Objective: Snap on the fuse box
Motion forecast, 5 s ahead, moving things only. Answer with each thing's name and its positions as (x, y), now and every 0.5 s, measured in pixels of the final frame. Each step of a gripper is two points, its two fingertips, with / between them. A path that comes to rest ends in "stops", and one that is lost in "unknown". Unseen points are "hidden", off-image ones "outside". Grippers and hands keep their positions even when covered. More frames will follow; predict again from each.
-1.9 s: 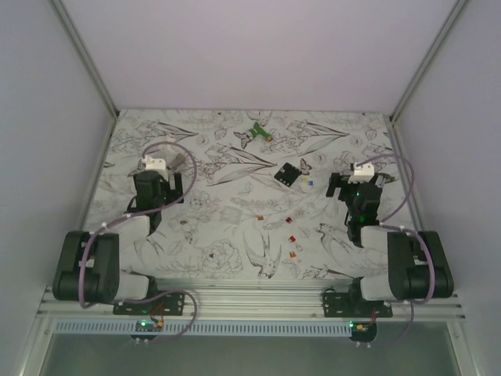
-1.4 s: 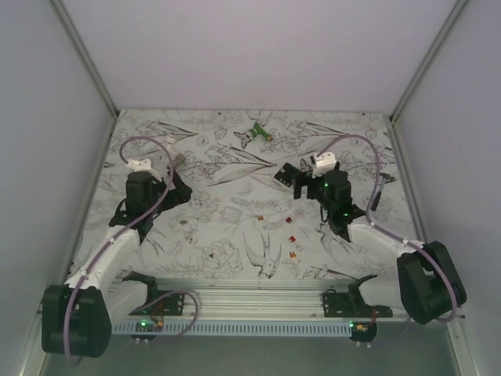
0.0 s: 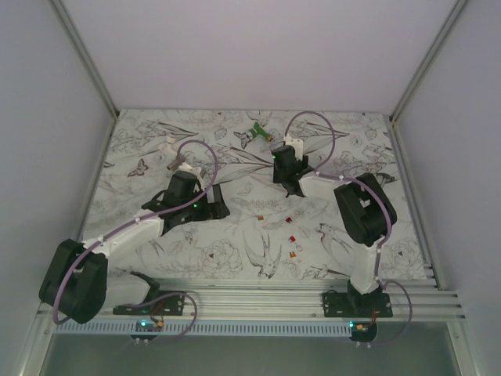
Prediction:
black fuse box: (287, 175) (268, 187) (250, 200) (237, 211) (238, 218) stops
clear plastic cover: (231, 215) (229, 219) (227, 223) (223, 228) (218, 233) stops
robot's left gripper: (206, 214)/(229, 212) (206, 214)/(229, 213) (200, 213)/(224, 212) (193, 213)/(219, 210) (193, 213)/(218, 210) (192, 214)/(217, 211) (191, 216)/(216, 212) (191, 216)/(216, 213) (192, 217)/(217, 214) (196, 218)/(221, 214) (203, 210)/(226, 205)
robot's right gripper: (282, 175)/(298, 176) (278, 176)/(291, 176) (250, 196)/(262, 190) (233, 222)/(243, 214) (238, 228)/(253, 215) (253, 220)/(268, 213) (257, 222)/(268, 218) (256, 220)/(265, 217) (258, 218)/(263, 217) (259, 219)/(263, 218) (254, 215)/(259, 212)

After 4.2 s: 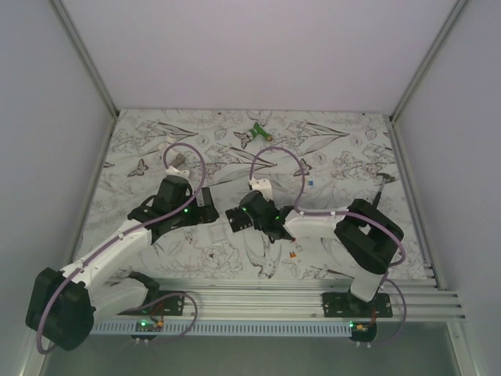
robot's left gripper: (193, 218)/(218, 215) (202, 213)/(226, 208) (200, 210)/(223, 204) (199, 213)/(222, 207) (198, 214)/(221, 207) (198, 214)/(221, 207) (196, 215)/(220, 209) (189, 215)/(212, 207) (189, 216)/(212, 208) (192, 218)/(214, 209) (208, 216)/(225, 206)
robot's right gripper: (258, 218)/(263, 217) (254, 215)/(258, 214) (258, 219)/(266, 215) (254, 217)/(261, 209) (254, 226)/(260, 218) (259, 228)/(265, 221) (259, 227)/(265, 220) (259, 226)/(263, 220) (259, 226)/(263, 220) (260, 225)/(263, 221) (257, 217)/(259, 214)

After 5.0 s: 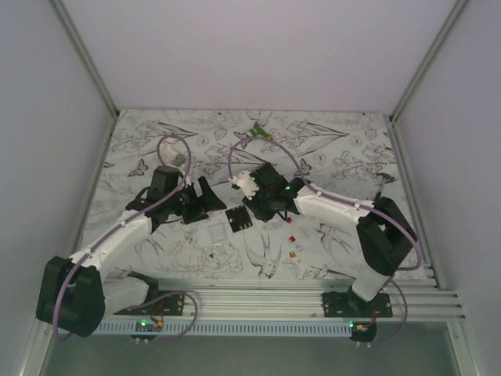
orange blade fuse: hidden hidden hidden hidden hidden (235, 198) (232, 188) (232, 185) (231, 185) hidden hidden
robot's left gripper: (208, 216)/(226, 206) (226, 208)/(236, 201) (234, 206)/(239, 203) (237, 206)/(240, 204) (238, 204)/(238, 204) (231, 190)/(232, 190) (229, 182)/(229, 182) (231, 181)/(232, 181) (230, 181)/(230, 181) (221, 191)/(226, 188) (198, 202)/(213, 197)
robot's right gripper: (257, 217)/(259, 214) (246, 210)/(248, 207) (240, 210)/(242, 207) (237, 209)/(239, 206) (236, 211)/(239, 206) (241, 201)/(249, 195) (238, 188)/(242, 185) (233, 186)/(234, 184) (232, 186)/(232, 186) (229, 193)/(229, 193) (239, 191)/(239, 191)

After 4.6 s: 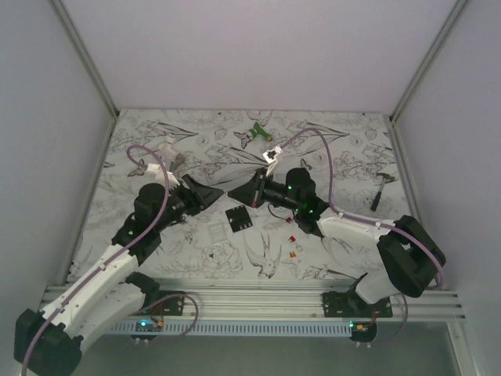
robot's left gripper: (215, 194)/(222, 190) (199, 206)/(214, 201) (192, 212)/(212, 202) (188, 217)/(209, 206) stops
robot's right gripper: (229, 193)/(229, 193) (242, 196)/(242, 196) (245, 205)/(245, 205) (243, 206)/(244, 206) (243, 207)/(243, 207) (244, 208)/(245, 208) (242, 207)/(243, 207) (246, 208)/(247, 208) stops

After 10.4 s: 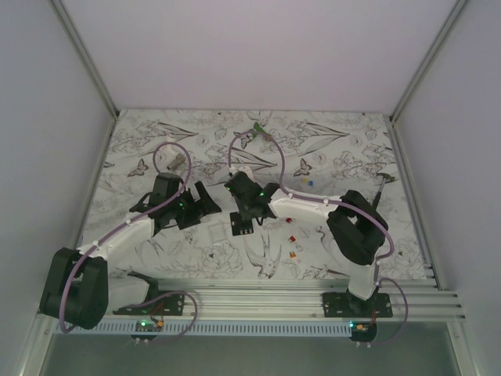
black fuse box: (242, 223) (243, 224) (245, 225) (246, 219) (249, 217) (254, 223) stops
robot's right gripper: (245, 213)/(250, 211) (248, 214)/(249, 214) (250, 214)/(250, 214) (253, 208)/(253, 208) (256, 209)/(256, 209) (259, 212)/(259, 212) (266, 205)/(277, 201) (288, 219)/(298, 214) (286, 222)/(294, 216) stops

